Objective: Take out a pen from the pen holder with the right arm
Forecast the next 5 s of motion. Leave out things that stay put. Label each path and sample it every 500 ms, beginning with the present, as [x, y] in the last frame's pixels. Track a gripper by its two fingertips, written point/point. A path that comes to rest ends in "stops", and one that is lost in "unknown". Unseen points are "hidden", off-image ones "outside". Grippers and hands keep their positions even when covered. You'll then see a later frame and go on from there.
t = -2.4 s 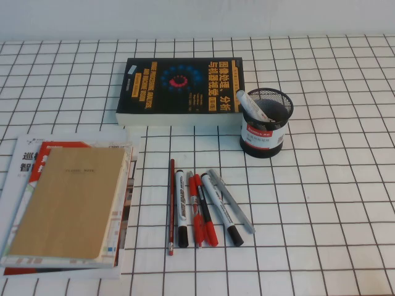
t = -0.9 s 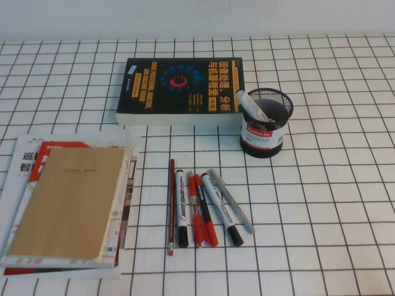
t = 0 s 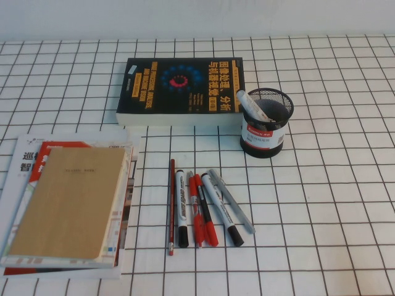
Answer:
black mesh pen holder: [265, 123] [265, 123] [265, 123] [265, 123] [265, 123] [265, 123] [264, 123] [264, 124] [262, 125] [260, 126] [256, 130]
black robot gripper: outside outside [353, 170]/[352, 154] [249, 129]/[262, 119] [235, 131]/[267, 106] [240, 125]/[270, 101] [239, 120]/[267, 98] [238, 115]/[264, 95] [236, 115]/[263, 96] [235, 115]/[262, 97] [233, 112]/[254, 100]

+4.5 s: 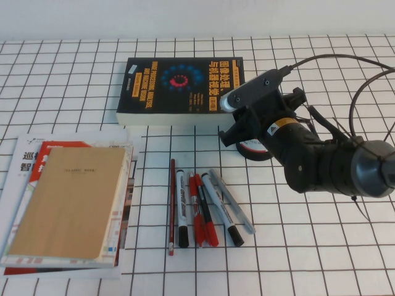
white marker pen: hidden hidden hidden hidden [251, 116] [254, 96] [257, 76] [259, 82] [257, 191] [243, 209] [238, 204]
black robot gripper: [235, 115]/[262, 97] [233, 112]/[254, 100] [233, 111]/[245, 104] [233, 113]/[244, 106] [232, 115]/[244, 107] [238, 91]/[251, 85] [244, 67]/[258, 62] [247, 66]/[262, 63] [235, 157]/[250, 153] [218, 178]/[232, 175] [210, 176]/[226, 177]

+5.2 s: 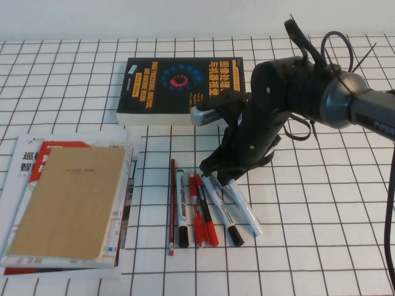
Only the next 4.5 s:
white marker pen: [238, 202] [232, 208] stops
silver gray pen: [233, 200] [238, 192] stops
black robot gripper: [210, 175]/[227, 177] [204, 172]/[223, 184] [227, 166]/[253, 171] [303, 189]/[331, 209] [352, 227]/[380, 263] outside outside outside outside outside

